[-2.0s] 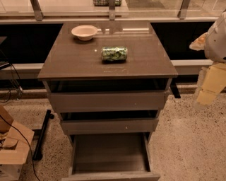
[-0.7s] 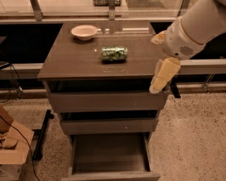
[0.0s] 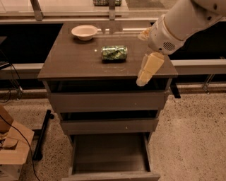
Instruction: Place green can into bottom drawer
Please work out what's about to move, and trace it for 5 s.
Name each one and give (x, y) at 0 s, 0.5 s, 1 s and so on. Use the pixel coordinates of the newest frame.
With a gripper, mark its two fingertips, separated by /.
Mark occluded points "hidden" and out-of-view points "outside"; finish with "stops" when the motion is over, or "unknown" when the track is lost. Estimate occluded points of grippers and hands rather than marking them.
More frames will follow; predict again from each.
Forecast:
green can: (114, 53) (114, 53) (115, 53) (115, 53) (114, 53) (114, 54) (113, 53) (113, 52) (113, 47) (116, 55) (115, 80)
robot gripper: (139, 84)/(138, 37) (134, 82)/(134, 37) (124, 76)/(126, 35) (121, 72)/(125, 35) (118, 69)/(122, 36) (113, 65)/(117, 40) (112, 62)/(114, 46) (112, 61)/(114, 44) (114, 57)/(115, 38) (116, 66)/(118, 46) (114, 90)/(118, 72)

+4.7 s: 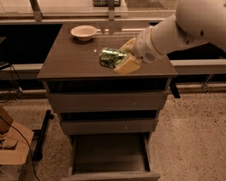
green can: (116, 59) (115, 90) (113, 111) (114, 114) (114, 120) (114, 128) (114, 135) (106, 143) (104, 146) (105, 148) (106, 150)
robot gripper: (116, 71)/(118, 51) (112, 100)/(118, 83) (112, 121)/(118, 104) (112, 124)/(118, 108) (112, 130)/(118, 115) (112, 137)/(118, 123) (112, 144)/(118, 132) (103, 151)/(110, 140) (101, 153)/(108, 143) (102, 154)/(108, 146) (102, 155)/(109, 148)

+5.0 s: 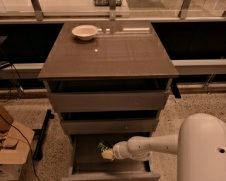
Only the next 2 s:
green can: (106, 150) (108, 153) (109, 155) (111, 158) (113, 163)
robot gripper: (102, 155)/(109, 148) (104, 157)/(111, 150) (106, 159)/(112, 153) (106, 161)/(113, 156) (106, 162)/(112, 158)

